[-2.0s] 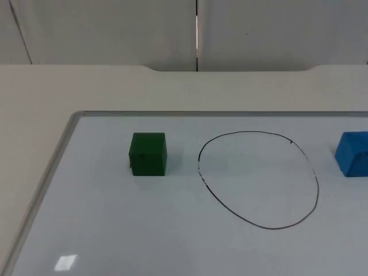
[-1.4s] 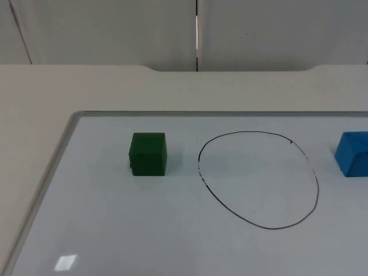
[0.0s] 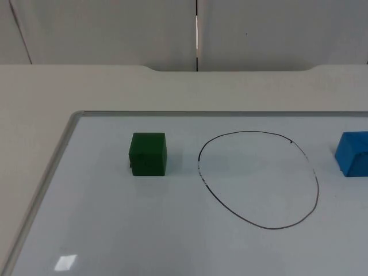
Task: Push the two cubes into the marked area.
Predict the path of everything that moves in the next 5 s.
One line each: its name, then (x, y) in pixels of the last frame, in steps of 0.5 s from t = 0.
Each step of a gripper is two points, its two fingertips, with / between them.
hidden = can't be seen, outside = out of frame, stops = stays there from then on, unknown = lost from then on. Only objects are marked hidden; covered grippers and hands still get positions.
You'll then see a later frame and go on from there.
green cube: (148, 154) (148, 154) (148, 154) (148, 154) (148, 154) (148, 154) (148, 154) (148, 154) (148, 154) (149, 154) (161, 155)
robot's left gripper: outside outside outside (63, 103)/(63, 103) (122, 111)/(122, 111) (127, 117)/(127, 117) (117, 124)/(117, 124) (115, 143)/(115, 143) (120, 156)/(120, 156) (129, 159)/(129, 159) (148, 155)/(148, 155)

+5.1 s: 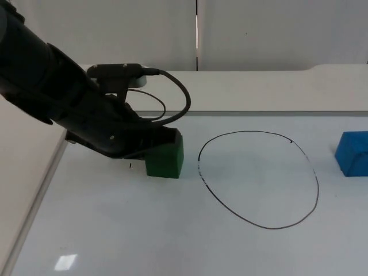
green cube: (164, 156) (174, 159) (185, 162) (197, 164) (205, 166) (213, 167) (226, 167) (232, 165) (237, 165) stops
robot's left gripper: (148, 155)/(148, 155) (159, 159)/(159, 159) (170, 166)/(170, 166) (174, 169)/(174, 169) (182, 170)/(182, 170) (191, 171)/(191, 171) (205, 162)/(205, 162) (214, 163)/(214, 163) (219, 166)/(219, 166) (210, 62)/(210, 62) outside

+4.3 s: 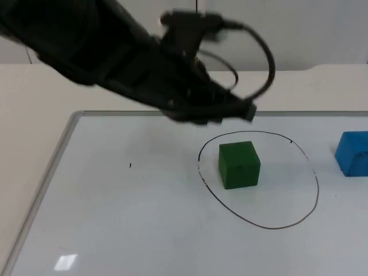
robot's left gripper: (222, 106)/(222, 106) outside outside outside outside outside stops

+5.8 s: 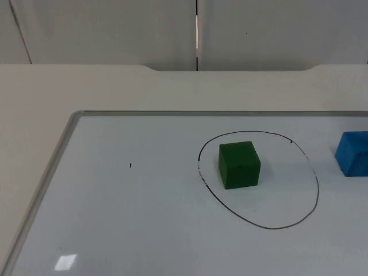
blue cube: (359, 154) (359, 154) (357, 154) (352, 154) (344, 154) (331, 154) (318, 154) (304, 155) (293, 155) (289, 155) (289, 155)
robot's right gripper: outside outside outside outside outside (362, 158)/(366, 158) (348, 156)/(352, 156) (343, 155)/(347, 156) (326, 152)/(329, 152) (327, 152)/(327, 152) (344, 118)/(344, 118)

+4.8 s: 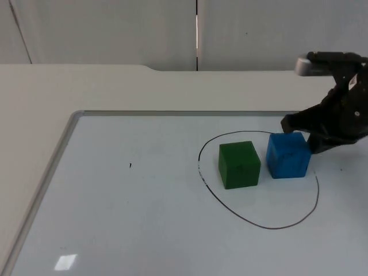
robot's right gripper: (333, 148)/(333, 148) outside outside stops

